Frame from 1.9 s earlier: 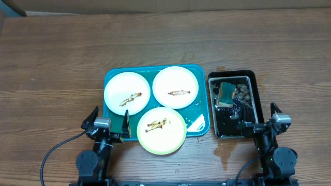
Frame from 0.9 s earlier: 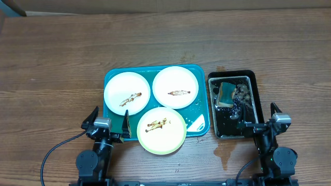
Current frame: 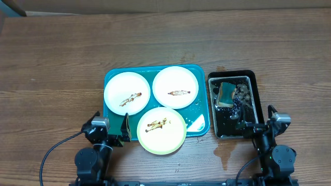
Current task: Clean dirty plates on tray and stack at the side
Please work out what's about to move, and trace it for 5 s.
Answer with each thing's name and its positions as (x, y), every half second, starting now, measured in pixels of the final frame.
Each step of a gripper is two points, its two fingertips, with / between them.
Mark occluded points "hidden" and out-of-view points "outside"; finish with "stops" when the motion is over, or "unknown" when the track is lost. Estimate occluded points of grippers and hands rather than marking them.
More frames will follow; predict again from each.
yellow plate: (161, 131) (161, 131) (161, 131) (161, 131) (161, 131) (161, 131) (161, 131) (162, 132) (166, 138) (168, 133) (168, 129)
robot's left gripper: (100, 113)/(126, 115) (95, 118)/(123, 117) (96, 111)/(124, 109) (118, 129)/(142, 125) (130, 138)/(148, 135) (133, 140)/(151, 138) (131, 143)/(150, 140) (137, 148)/(149, 146) (143, 144)/(145, 144) (144, 136)/(144, 136) (143, 128)/(143, 128)
robot's right gripper: (243, 106)/(269, 107) (245, 107)/(269, 111) (239, 97)/(265, 105) (235, 95)/(260, 103) stops

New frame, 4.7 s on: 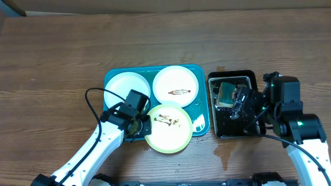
green and yellow sponge: (226, 95) (226, 95) (226, 95) (225, 96) (225, 99) (228, 102) (227, 100) (200, 107) (172, 115) (160, 121) (159, 126)
black water tray: (236, 104) (236, 104) (236, 104) (236, 104) (237, 106) (239, 111) stops
robot's right gripper: (236, 95)/(261, 103) (236, 95)/(260, 101) (232, 86)/(251, 89) (221, 96)/(234, 98) (229, 102)/(229, 102) (231, 103)/(231, 103) (237, 101)/(237, 101) (196, 105)/(196, 105) (166, 117)/(166, 117) (161, 127)/(161, 127) (155, 131)/(155, 131)

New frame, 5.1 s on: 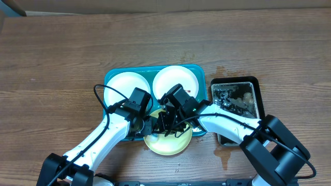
green and yellow sponge: (159, 127) (161, 127) (165, 126) (169, 126) (173, 121) (162, 120) (159, 122) (167, 122) hidden hidden hidden
robot's right gripper: (154, 131)/(154, 131) (157, 130)/(157, 130) (162, 132)/(162, 132) (172, 129)/(172, 129) (185, 123)/(185, 123) (164, 123)/(164, 123) (161, 126)/(161, 126) (168, 126)/(168, 126) (182, 122)/(182, 122) (186, 114)/(186, 114) (189, 117)/(189, 117)

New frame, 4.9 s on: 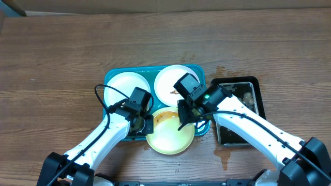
yellow plate: (170, 131) (171, 133) (174, 133) (175, 133) (177, 131) (178, 132) (178, 132) (176, 132) (174, 131) stops
green and yellow sponge: hidden hidden hidden (165, 115) (165, 122) (165, 127) (173, 125) (191, 117) (213, 106) (230, 99) (229, 106)
robot's left gripper: (145, 129)/(146, 129) (150, 131)/(150, 131) (151, 129)/(151, 129) (153, 127)/(153, 127) (154, 127)/(154, 127) (154, 127)/(154, 127) (154, 129)/(154, 129) (153, 130)/(153, 130) (145, 129)/(152, 128) (145, 130)/(153, 130) (146, 132)/(151, 131)
robot's right gripper: (189, 117)/(189, 117) (189, 117)/(189, 117) (189, 117)/(190, 117) (180, 116)/(180, 116) (168, 127)/(168, 127) (166, 131)/(166, 131) (174, 129)/(174, 129) (183, 120)/(183, 120) (208, 111)/(208, 111) (236, 98)/(236, 98) (225, 114)/(238, 117)

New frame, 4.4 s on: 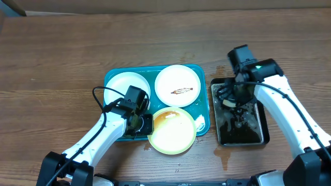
yellow plate: (172, 131) (172, 131) (172, 131) (172, 131) (166, 127) (153, 119) (144, 109) (141, 104) (146, 98) (150, 98) (156, 103)
green and yellow sponge: (231, 98) (230, 104) (229, 110) (228, 114) stops
robot's left gripper: (145, 130)/(153, 130) (145, 131)/(152, 131) (146, 131)/(152, 130) (149, 131)/(149, 131) (143, 125)/(143, 125) (128, 114)/(129, 114) (120, 101)/(120, 101) (119, 94)/(119, 94) (132, 87)/(132, 87) (142, 83)/(142, 83) (148, 85)/(148, 85)
robot's right gripper: (235, 98)/(235, 98) (229, 114)/(237, 115) (224, 114)/(236, 116) stops

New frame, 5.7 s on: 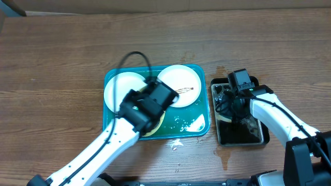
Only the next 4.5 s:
yellow plate: (146, 111) (147, 105) (148, 106) (148, 106) (147, 107) (121, 98) (91, 97) (69, 103) (73, 104) (73, 104)
robot's left gripper: (132, 97)/(132, 97) (122, 97)/(122, 97) (123, 98)/(123, 98) (123, 98)/(123, 98) (124, 100)/(124, 100) (99, 96)/(99, 96) (55, 109)/(55, 109) (52, 119)/(52, 119) (54, 108)/(62, 94) (96, 99)/(110, 92)

